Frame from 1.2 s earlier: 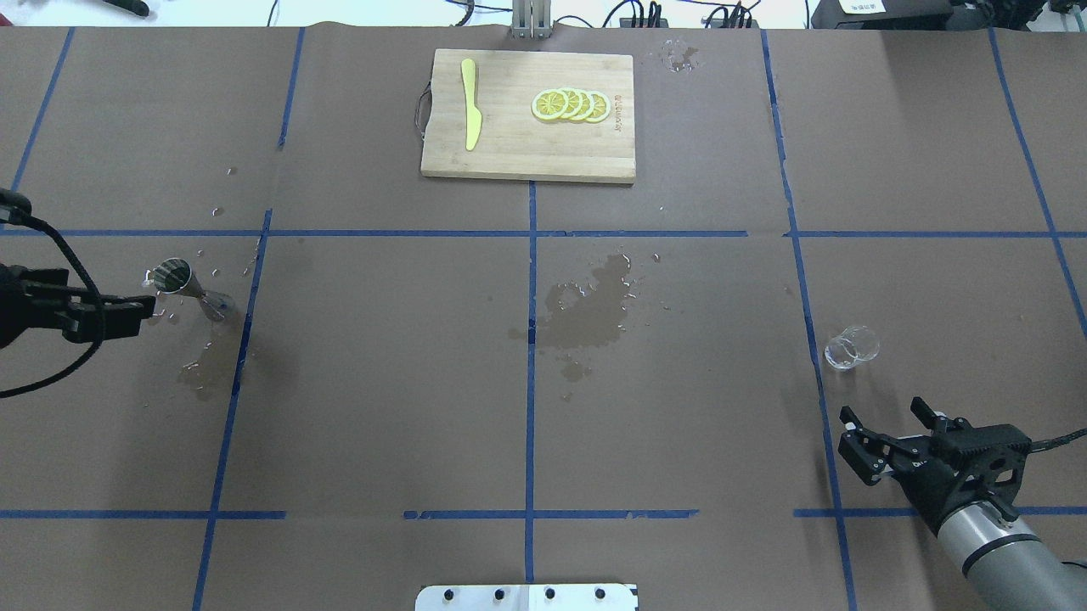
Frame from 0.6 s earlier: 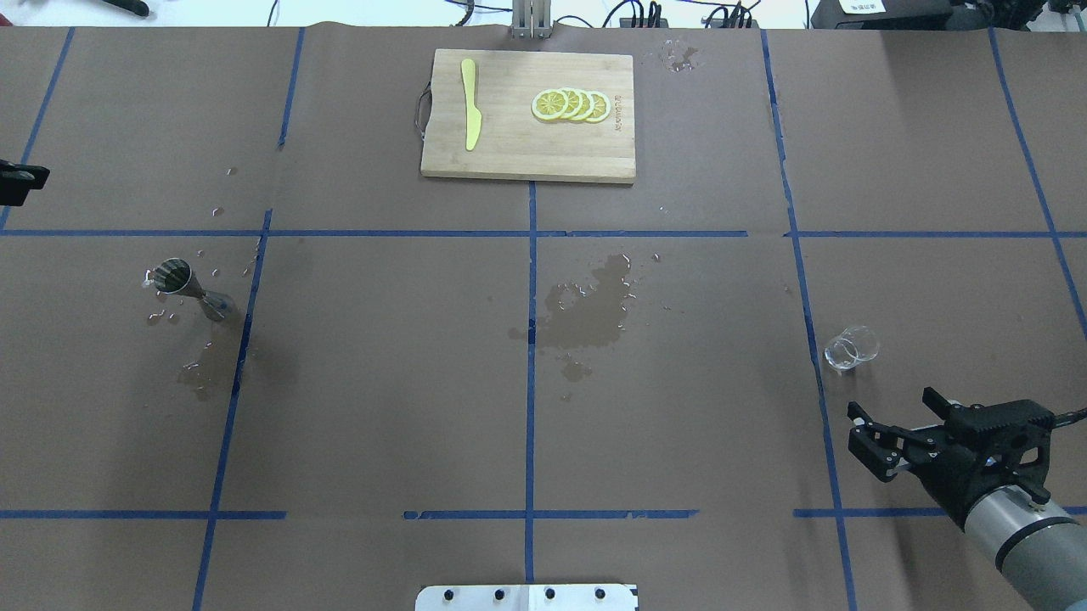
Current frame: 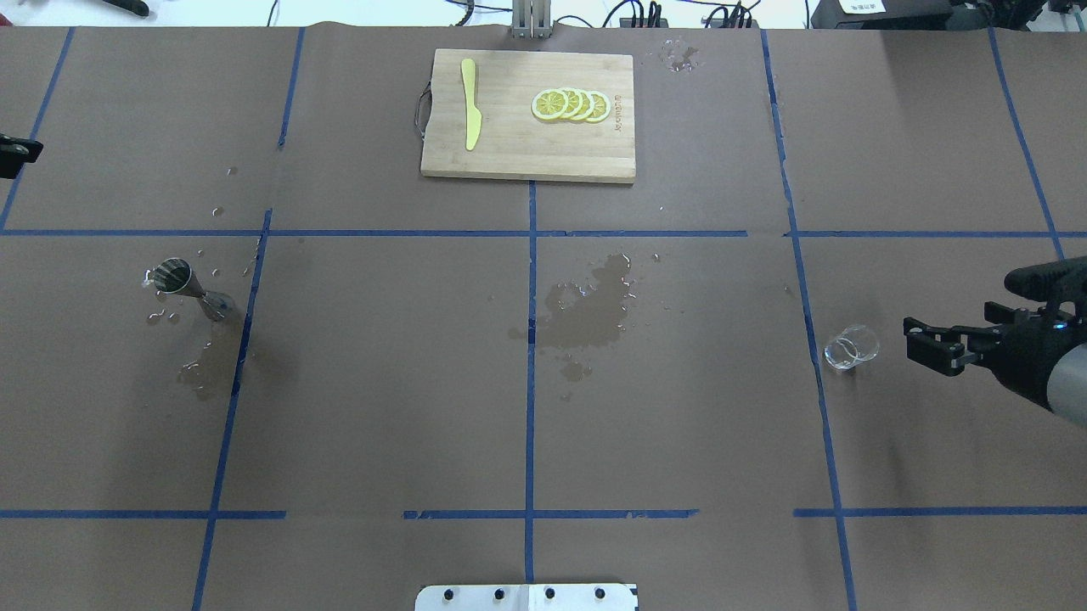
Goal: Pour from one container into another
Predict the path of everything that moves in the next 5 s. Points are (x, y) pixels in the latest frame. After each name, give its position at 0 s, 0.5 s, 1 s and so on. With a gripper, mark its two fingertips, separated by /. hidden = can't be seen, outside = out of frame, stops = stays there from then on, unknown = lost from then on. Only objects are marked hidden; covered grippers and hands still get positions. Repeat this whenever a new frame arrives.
robot's left gripper: outside/(33, 151) outside/(4, 123) outside outside outside outside outside outside stops
robot's right gripper: (910, 322)/(986, 308) (989, 264)/(1065, 243) (1082, 217)/outside outside outside outside outside outside outside outside outside

